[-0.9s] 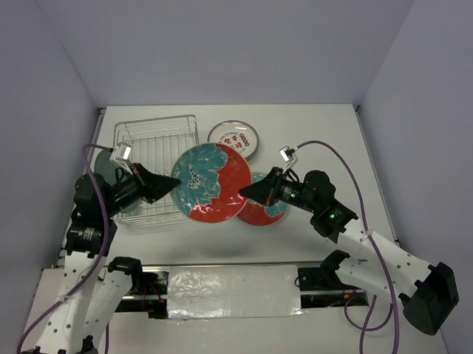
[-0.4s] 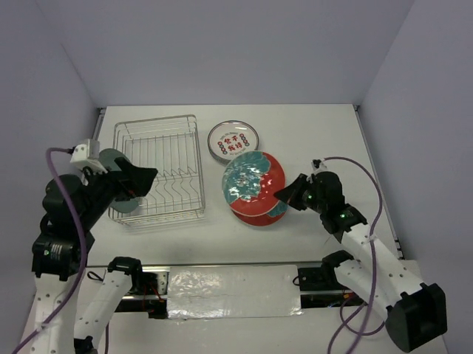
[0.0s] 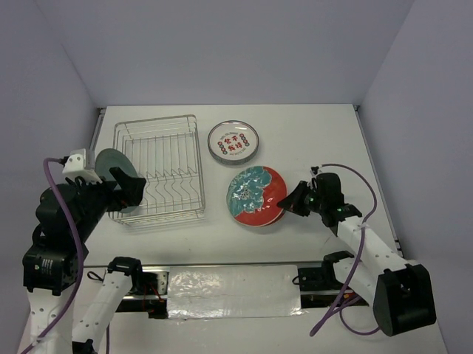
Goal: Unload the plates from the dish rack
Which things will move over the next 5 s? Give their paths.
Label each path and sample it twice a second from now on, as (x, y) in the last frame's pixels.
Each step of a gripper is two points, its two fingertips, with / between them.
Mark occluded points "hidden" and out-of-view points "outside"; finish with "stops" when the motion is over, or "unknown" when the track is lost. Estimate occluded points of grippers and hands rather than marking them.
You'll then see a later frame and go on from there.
dark green plate: (118, 181) (118, 181) (118, 181) (118, 181) (118, 181) (120, 181) (124, 178) (126, 176) (119, 165) (115, 141) (176, 163)
robot's left gripper: (117, 181)/(144, 178) (116, 186)/(144, 183) (112, 187)/(141, 184) (112, 188)/(141, 183) (91, 189)/(122, 178) (88, 181)/(110, 171) (104, 173)/(110, 171) (112, 168)/(112, 168) (102, 157)/(102, 157) (96, 139)/(96, 139) (177, 174)/(177, 174)
robot's right gripper: (278, 203)/(279, 204) (275, 199)/(284, 204) (280, 199)/(296, 204) (271, 205)/(288, 207) (280, 191)/(298, 194) (279, 195)/(297, 196) (278, 198)/(295, 199) (277, 198)/(294, 199) (276, 199)/(293, 199) (268, 195)/(286, 193) (261, 184)/(270, 175)

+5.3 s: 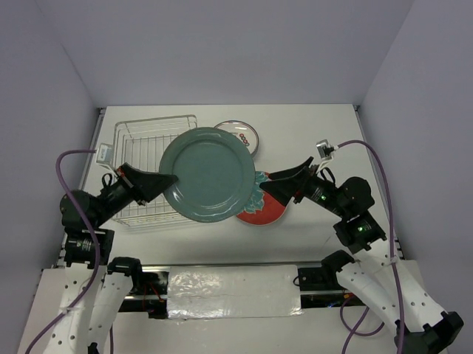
dark green plate: (207, 174) (209, 178) (212, 180) (233, 178) (263, 175) (264, 185) (263, 195) (262, 195) (262, 196) (260, 197) (257, 196)
robot's left gripper: (176, 175)/(176, 175) (180, 180)/(180, 180) (180, 179)/(180, 179) (163, 170)/(177, 169) (157, 186)/(176, 186) (158, 191)/(177, 193) stops
robot's right gripper: (260, 182)/(268, 174) (262, 174)/(269, 168) (238, 182)/(241, 180) (268, 180)/(269, 181) (279, 188)/(280, 189) (283, 192)/(283, 193) (283, 201)/(284, 202) (279, 196)/(284, 199) (276, 196)/(288, 200) (278, 203)/(293, 205) (273, 203)/(289, 204)

